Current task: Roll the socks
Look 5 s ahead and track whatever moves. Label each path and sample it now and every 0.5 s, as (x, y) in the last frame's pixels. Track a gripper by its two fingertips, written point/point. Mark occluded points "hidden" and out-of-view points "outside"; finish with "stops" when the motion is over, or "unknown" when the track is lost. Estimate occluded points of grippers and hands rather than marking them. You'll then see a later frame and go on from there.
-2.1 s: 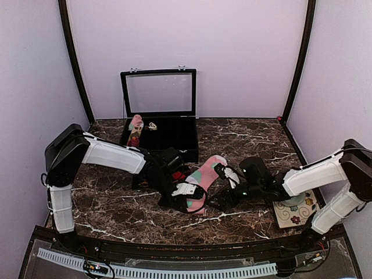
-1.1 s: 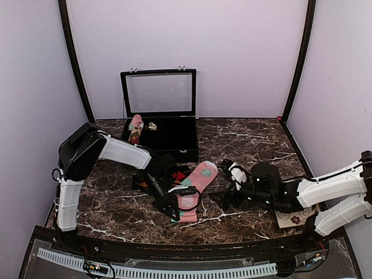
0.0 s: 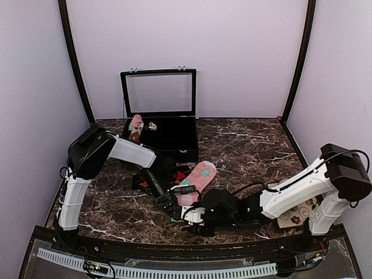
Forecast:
left gripper: (176, 219)/(179, 217) (175, 219)/(178, 217) (170, 218)/(174, 216) (158, 214)/(163, 212) (167, 217)/(172, 214) (176, 215)/(179, 213) (177, 211)/(181, 209) stops
right gripper: (182, 227)/(194, 233) (183, 221)/(192, 226) (184, 217)/(190, 220) (184, 216)/(187, 218) (182, 215)/(186, 217) (185, 215)/(189, 217) (188, 213)/(194, 217) (209, 204)/(222, 214) (206, 207)/(221, 219) (191, 215)/(203, 223) (189, 212)/(199, 218)

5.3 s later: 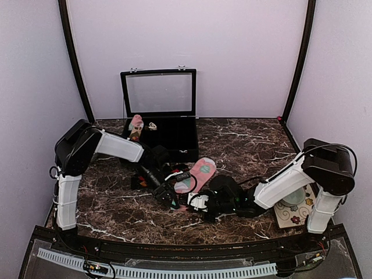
pink and mint sock: (192, 185) (191, 184) (191, 186) (192, 189) (195, 190) (199, 191) (202, 191) (201, 191) (199, 192) stops
left gripper: (175, 209)/(178, 207) (161, 205)/(166, 205) (166, 210)/(171, 208) (171, 216)/(176, 212) (174, 214)/(180, 211) (177, 210)/(183, 208) (180, 210)/(186, 208) (183, 214)/(187, 212) stops
right gripper: (187, 209)/(196, 214) (184, 205)/(187, 208) (184, 206)/(188, 209) (185, 207)/(189, 210) (186, 208)/(190, 210) (187, 209)/(191, 211) (195, 207)/(201, 211) (215, 201)/(223, 207) (216, 206)/(228, 215) (206, 216)/(221, 224) (198, 216)/(212, 223)

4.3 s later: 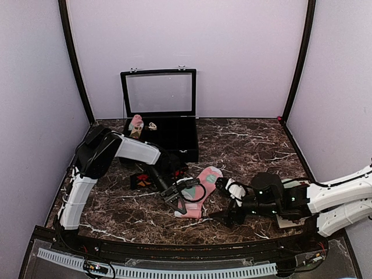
pink and mint sock: (198, 192) (198, 192) (198, 192) (198, 192) (199, 192) (199, 192) (201, 192) (202, 192) stops
left gripper: (183, 213)/(186, 212) (183, 213)/(186, 212) (183, 213)/(186, 212) (174, 211)/(178, 209) (165, 209)/(169, 207) (172, 213)/(177, 210) (177, 214)/(182, 211) (180, 214)/(184, 212) (184, 212)/(188, 210) (187, 210)/(190, 208) (188, 210)/(191, 208)
right gripper: (209, 216)/(225, 224) (201, 216)/(215, 223) (193, 216)/(206, 222) (191, 215)/(200, 220) (193, 214)/(197, 217) (191, 212)/(195, 215) (191, 211)/(194, 214) (192, 211)/(195, 214) (197, 213)/(201, 216) (210, 213)/(216, 219) (213, 210)/(229, 221)

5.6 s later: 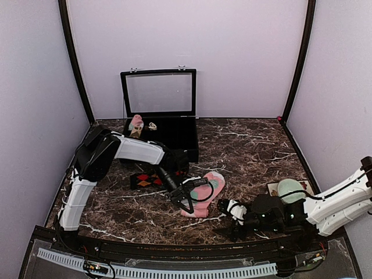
left gripper: (190, 213)/(193, 211) (190, 213)/(193, 211) (190, 213)/(193, 211) (186, 212)/(190, 211) (172, 212)/(176, 211) (168, 216)/(172, 215) (176, 215)/(180, 213) (182, 212)/(186, 209) (191, 210)/(194, 208) (192, 215)/(195, 213) (193, 216)/(196, 214)
right gripper: (213, 231)/(232, 240) (198, 227)/(213, 234) (197, 221)/(209, 227) (195, 214)/(203, 219) (193, 210)/(197, 214) (192, 207)/(197, 211) (193, 205)/(197, 208) (195, 204)/(198, 208) (206, 207)/(212, 211) (212, 211)/(225, 220) (207, 229)/(223, 239)

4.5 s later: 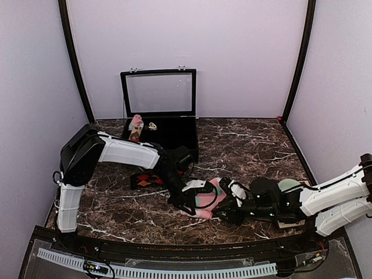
pink and mint sock: (206, 199) (206, 199) (206, 199) (206, 199) (206, 199) (206, 198) (202, 198) (198, 201) (194, 204) (191, 203) (188, 204)
left gripper: (192, 215)/(195, 213) (193, 216)/(196, 214) (193, 216)/(196, 214) (193, 216)/(196, 214) (193, 216)/(196, 214) (191, 214)/(195, 213) (186, 209)/(191, 207) (190, 205)/(199, 201) (192, 201)/(205, 197) (188, 199)/(200, 195) (184, 192)/(194, 189)
right gripper: (212, 212)/(226, 221) (206, 229)/(223, 238) (202, 225)/(214, 235) (201, 224)/(211, 234) (200, 224)/(210, 233) (199, 222)/(209, 231) (195, 217)/(204, 226) (192, 218)/(202, 226) (189, 218)/(199, 226) (185, 217)/(194, 223) (186, 216)/(191, 219)

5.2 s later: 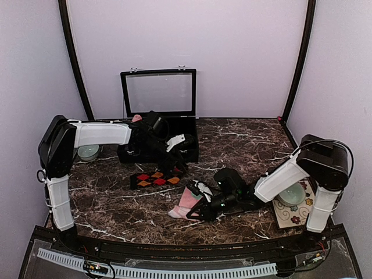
pink and mint sock: (189, 203) (192, 203) (192, 203) (193, 203) (195, 203) (196, 203) (198, 203) (198, 202) stops
left gripper: (173, 176)/(188, 172) (166, 210)/(170, 209) (173, 210)/(177, 209) (176, 216)/(180, 213) (180, 216)/(184, 214) (184, 214)/(188, 212) (189, 213)/(192, 211) (188, 212)/(192, 210) stops
right gripper: (187, 216)/(191, 219) (189, 215)/(192, 217) (189, 214)/(192, 217) (189, 214)/(192, 217) (193, 215)/(199, 219) (199, 216)/(207, 222) (204, 217)/(215, 225) (219, 221)/(230, 233) (211, 219)/(222, 231) (196, 218)/(207, 226) (193, 215)/(202, 219)

